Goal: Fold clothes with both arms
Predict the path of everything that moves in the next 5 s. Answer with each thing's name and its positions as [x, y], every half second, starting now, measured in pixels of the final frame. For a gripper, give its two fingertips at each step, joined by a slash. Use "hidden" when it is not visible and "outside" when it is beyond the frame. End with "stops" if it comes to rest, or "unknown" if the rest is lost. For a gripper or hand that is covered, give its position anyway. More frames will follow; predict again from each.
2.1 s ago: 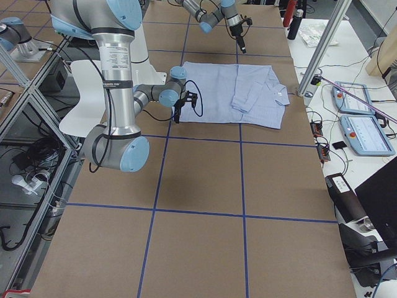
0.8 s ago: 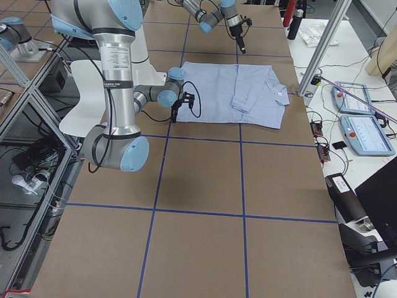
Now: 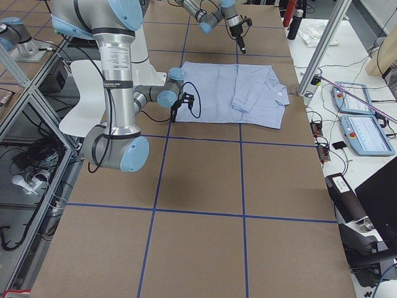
robot's left gripper: [243, 51]/[245, 54] [243, 51]/[245, 54] [243, 51]/[245, 54] [243, 51]/[245, 54] [241, 52]/[243, 55] [222, 53]/[222, 56] [199, 55]/[201, 59] [191, 58]/[193, 63] [190, 58]/[192, 64] [188, 59]/[190, 65] [187, 60]/[188, 65]
robot's right gripper: [174, 117]/[173, 122] [174, 118]/[173, 122] [174, 119]/[173, 122] [174, 119]/[174, 120] [173, 117]/[173, 117] [179, 116]/[179, 116] [180, 110]/[180, 110] [180, 106]/[180, 107] stops

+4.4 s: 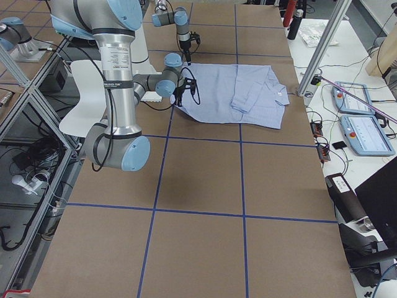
light blue shirt: [231, 93] [231, 93] [231, 93] [230, 92] [229, 91] [228, 90] [224, 87] [219, 86] [214, 86] [218, 87] [221, 88]
robot's left gripper: [189, 59]/[190, 64] [187, 60]/[188, 65] [187, 61]/[188, 64] [187, 62]/[187, 64] [187, 62]/[187, 62] [186, 54]/[186, 54] [181, 45]/[181, 45] [172, 42]/[172, 42] [169, 43]/[169, 43] [185, 45]/[185, 45] [199, 42]/[199, 42]
robot's right gripper: [180, 106]/[180, 106] [180, 105]/[180, 106] [180, 105]/[180, 106] [180, 105]/[180, 106] [180, 103]/[180, 103] [176, 95]/[176, 95] [173, 87]/[173, 87] [167, 84]/[167, 84] [165, 87]/[165, 88] [183, 92]/[182, 92] [197, 94]/[197, 94]

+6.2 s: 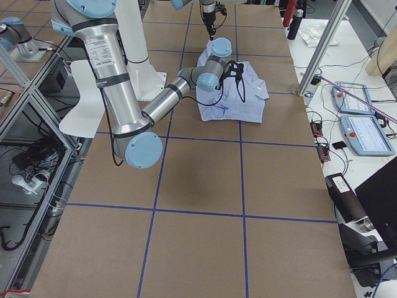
light blue shirt: [228, 88] [231, 88] [235, 88] [236, 88] [236, 89] stops
robot's left gripper: [213, 39]/[213, 39] [225, 40]/[225, 40] [234, 43]/[234, 44] [240, 46]/[240, 46] [244, 50]/[244, 50] [247, 51]/[247, 51] [249, 53]/[249, 53] [249, 53]/[249, 53] [248, 51]/[251, 54] [248, 47]/[252, 52] [248, 43]/[252, 48]
robot's right gripper: [220, 86]/[220, 86] [234, 90]/[234, 90] [244, 92]/[244, 93] [252, 96]/[252, 96] [257, 98]/[256, 99] [259, 101]/[259, 102] [259, 106]/[259, 106] [259, 107]/[259, 107] [260, 104]/[259, 109] [262, 99]/[260, 111] [247, 100]/[245, 114]

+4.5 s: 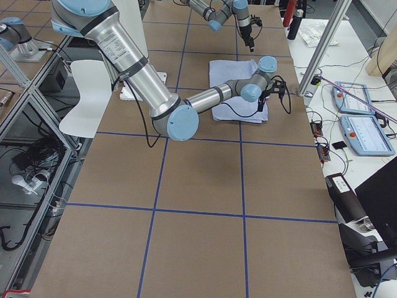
light blue shirt: [238, 91] [238, 91] [238, 91] [238, 91] [238, 91] [238, 92] [237, 94] [219, 103] [200, 112] [187, 118] [181, 118]
robot's left gripper: [248, 46]/[252, 52] [248, 43]/[252, 48] [246, 39]/[251, 44] [245, 38]/[250, 43] [245, 38]/[250, 43] [245, 37]/[250, 42] [244, 35]/[249, 40] [243, 34]/[248, 39] [242, 35]/[248, 40] [241, 37]/[246, 41] [239, 38]/[244, 43]
robot's right gripper: [262, 98]/[260, 111] [246, 101]/[243, 114] [228, 107]/[226, 120] [222, 109]/[220, 122] [219, 111]/[217, 122] [216, 116]/[216, 118] [217, 113]/[217, 113] [195, 118]/[194, 118] [162, 116]/[162, 116] [136, 113]/[136, 113] [130, 107]/[129, 109]

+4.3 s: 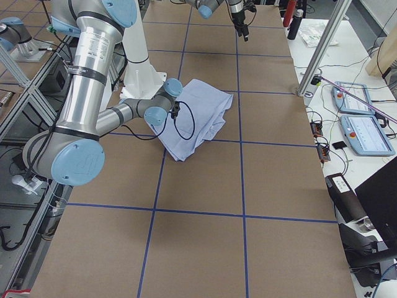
light blue shirt: [190, 117] [184, 118] [177, 118] stops
robot's left gripper: [242, 36]/[247, 41] [240, 37]/[245, 41] [235, 42]/[240, 46] [221, 52]/[224, 57] [203, 64]/[207, 70] [195, 74]/[199, 80] [195, 77]/[198, 82] stops
robot's right gripper: [146, 116]/[146, 116] [129, 108]/[129, 108] [142, 105]/[139, 111] [193, 91]/[188, 106] [220, 82]/[216, 98] [228, 88]/[229, 104] [229, 91]/[231, 107] stops

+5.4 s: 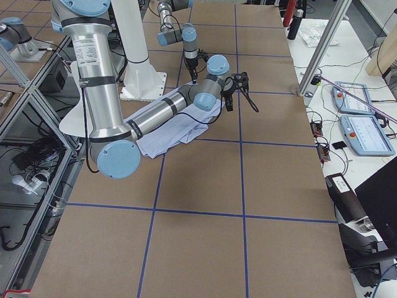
light blue shirt: [174, 119] [175, 118] [184, 113] [198, 105] [208, 101] [216, 98] [224, 95] stops
robot's left gripper: [194, 81]/[195, 83] [194, 82]/[194, 82] [207, 77]/[208, 77] [228, 72]/[228, 72] [246, 74]/[246, 74] [259, 75]/[259, 75] [265, 74]/[265, 74] [264, 71]/[268, 74] [257, 65]/[262, 67] [249, 53]/[254, 54] [243, 46]/[247, 46]
robot's right gripper: [230, 93]/[231, 109] [229, 93]/[231, 109] [229, 94]/[231, 110] [229, 93]/[231, 109] [229, 93]/[231, 109] [229, 93]/[231, 109] [229, 93]/[231, 109] [228, 91]/[230, 107] [226, 90]/[228, 103] [224, 101]/[226, 112] [221, 103]/[224, 114]

